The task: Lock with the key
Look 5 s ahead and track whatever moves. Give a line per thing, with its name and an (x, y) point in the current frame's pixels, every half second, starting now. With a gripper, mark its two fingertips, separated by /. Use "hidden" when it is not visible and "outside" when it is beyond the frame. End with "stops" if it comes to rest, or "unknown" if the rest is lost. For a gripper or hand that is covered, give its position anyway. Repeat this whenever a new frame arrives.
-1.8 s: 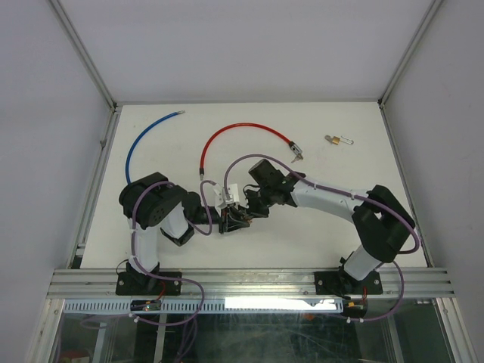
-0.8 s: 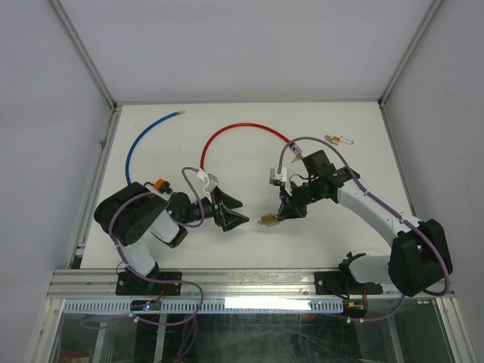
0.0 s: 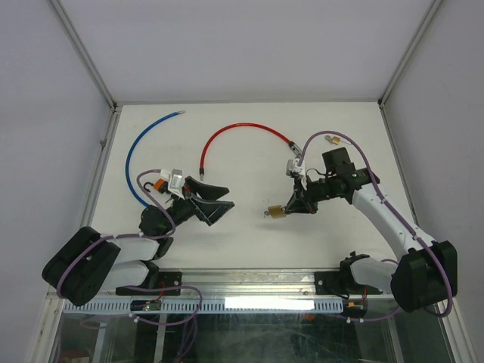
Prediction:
large brass padlock: (280, 212) (280, 212) (280, 212) (280, 212) (280, 212) (280, 212) (280, 212) (280, 213) (281, 213) (287, 202) (306, 187)
single silver key: (268, 213) (268, 213) (268, 213) (268, 213) (268, 213) (268, 213) (268, 213) (268, 216) (260, 219) (260, 212) (282, 195)
robot's left gripper: (227, 188)/(233, 201) (224, 190)/(230, 200) (237, 201)/(243, 209) (248, 209)/(255, 217) (253, 210)/(258, 218) (262, 208)/(266, 217) (267, 209)/(270, 215) (270, 214)/(270, 215) (255, 217)/(255, 218) (253, 216)/(253, 216) (282, 189)/(282, 189)
robot's right gripper: (285, 210)/(285, 210) (286, 210)/(286, 209) (286, 210)/(286, 209) (286, 210)/(286, 209) (286, 210)/(286, 209) (286, 210)/(286, 210) (286, 210)/(286, 210) (286, 211)/(286, 210) (286, 212)/(286, 211) (290, 204)/(290, 203) (316, 178)/(317, 177)

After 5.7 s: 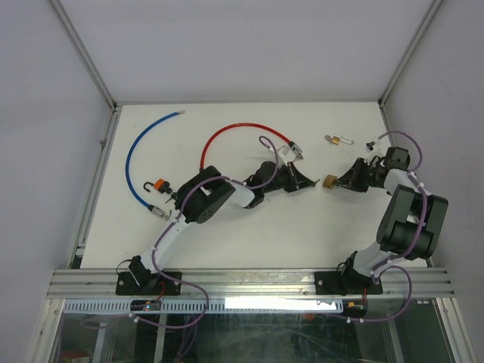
robot's left gripper: (314, 183)/(314, 183) (316, 182)/(322, 180) (297, 187)/(306, 189) (258, 190)/(272, 205) (234, 195)/(251, 212) (233, 194)/(252, 211) (228, 203)/(245, 218) stops
robot's right gripper: (335, 183)/(336, 183) (330, 185)/(337, 189) (336, 180)/(345, 183) (336, 174)/(346, 172) (329, 178)/(339, 170) (325, 154)/(335, 143) (329, 154)/(339, 145) (332, 149)/(342, 141) (334, 148)/(344, 139) (333, 144)/(343, 135) (332, 140)/(340, 132)

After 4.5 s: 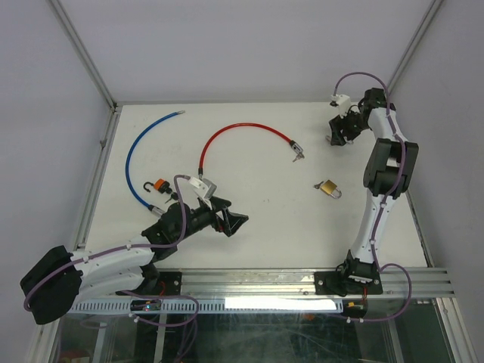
small long-shackle brass padlock: (342, 141) (342, 141) (341, 142) (340, 145) (339, 149) (335, 155) (321, 167) (278, 198) (278, 209) (274, 217) (274, 222)
small silver keys on ring: (328, 138) (328, 138) (328, 138) (327, 140) (326, 143) (323, 149) (308, 161) (260, 195) (263, 204) (259, 215) (258, 220)
robot's left gripper: (230, 202)/(247, 216) (230, 205)/(248, 217) (230, 205)/(247, 217) (230, 203)/(247, 215) (230, 203)/(247, 215) (230, 205)/(246, 217) (232, 206)/(245, 220) (236, 205)/(241, 209) (235, 204)/(245, 222) (239, 205)/(247, 237) (259, 209)/(262, 233)
robot's right gripper: (333, 144)/(343, 136) (332, 140)/(341, 132) (331, 145)/(338, 138) (331, 150)/(336, 143) (332, 148)/(336, 144) (330, 153)/(334, 149) (312, 170)/(315, 165) (274, 199)/(275, 192) (273, 212)/(273, 205) (269, 222)/(268, 216) (269, 225)/(267, 220)

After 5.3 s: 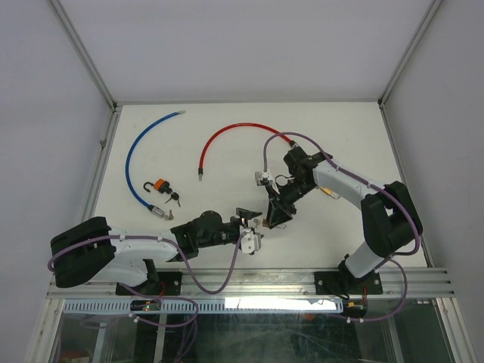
small long-shackle brass padlock: (274, 225) (274, 226) (274, 228) (275, 230) (274, 229) (268, 226) (264, 223) (262, 220) stops
small silver keys on ring: (257, 222) hidden hidden hidden hidden hidden hidden hidden hidden hidden (244, 222)
robot's left gripper: (262, 214)/(264, 234) (264, 216)/(265, 232) (268, 219)/(268, 231) (269, 224)/(269, 231) (267, 227)/(267, 229) (261, 226)/(261, 228) (255, 221)/(256, 223) (255, 220)/(256, 222) stops
robot's right gripper: (269, 226)/(267, 221) (269, 228)/(267, 223) (268, 230)/(267, 225) (269, 231)/(268, 226) (268, 230)/(266, 224) (274, 219)/(272, 207) (277, 221)/(274, 207) (271, 219)/(270, 215) (270, 220)/(269, 217) (270, 217)/(269, 215) (269, 215)/(269, 215)

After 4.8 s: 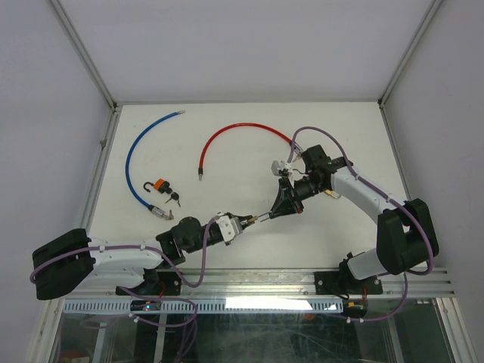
small silver keys on ring: hidden (244, 222) (245, 221) (247, 222) (249, 227) (248, 225) (248, 226) hidden hidden (245, 235) hidden
robot's left gripper: (253, 217)/(253, 220) (250, 214)/(255, 225) (239, 204)/(252, 233) (232, 200)/(243, 223) (245, 205)/(252, 226) (255, 213)/(259, 228) (260, 213)/(263, 221) (263, 219)/(263, 222) (263, 223)/(263, 226) (260, 228)/(260, 231) (256, 228)/(257, 231)
robot's right gripper: (269, 216)/(269, 216) (270, 215)/(270, 215) (272, 212)/(272, 212) (274, 212)/(274, 211) (274, 214)/(274, 214) (274, 215)/(273, 215) (273, 216)/(273, 215) (273, 216)/(273, 215) (272, 220)/(272, 220) (268, 225)/(268, 225) (262, 226)/(262, 226)

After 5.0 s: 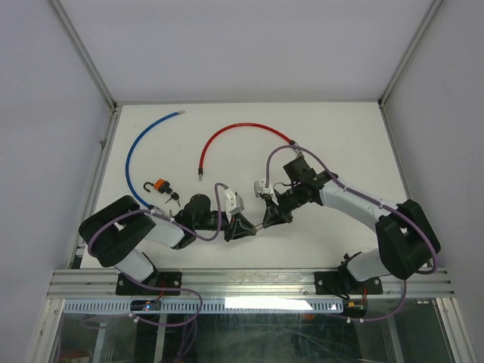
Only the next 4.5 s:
small long-shackle brass padlock: (258, 227) (255, 230) (253, 230) (258, 223) (264, 219) stops
small silver keys on ring: hidden (240, 238) (237, 238) (242, 233) (247, 226) stops
robot's left gripper: (256, 228)/(256, 231) (252, 230)/(252, 233) (249, 230)/(250, 233) (245, 196)/(253, 217) (238, 195)/(248, 216) (238, 198)/(247, 215) stops
robot's right gripper: (262, 227)/(262, 226) (257, 230)/(257, 230) (256, 231)/(256, 231) (266, 222)/(266, 222) (273, 218)/(273, 218) stops

